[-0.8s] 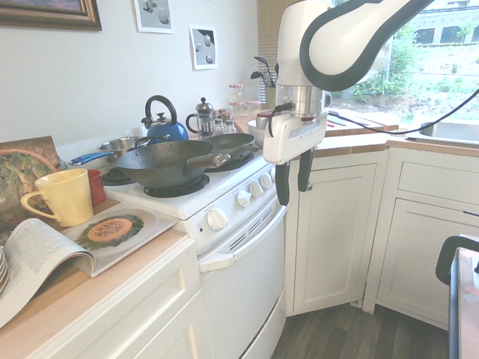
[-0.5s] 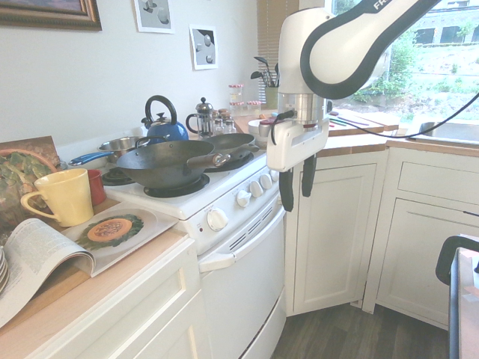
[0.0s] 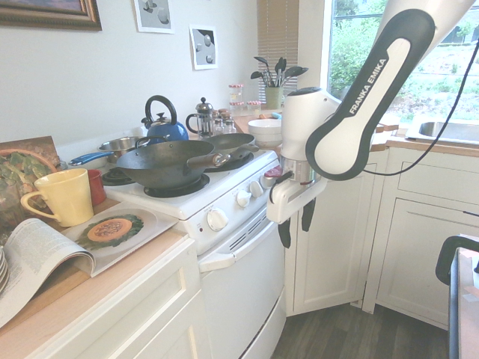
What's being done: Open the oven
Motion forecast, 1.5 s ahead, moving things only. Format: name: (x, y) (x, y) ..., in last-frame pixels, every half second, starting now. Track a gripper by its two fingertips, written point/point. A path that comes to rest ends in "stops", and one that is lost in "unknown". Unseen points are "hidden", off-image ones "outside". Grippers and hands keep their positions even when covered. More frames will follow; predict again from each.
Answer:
robot gripper with black fingers: (287, 248)/(305, 231) (278, 251)/(295, 235) (269, 255)/(285, 239) (260, 258)/(275, 243)

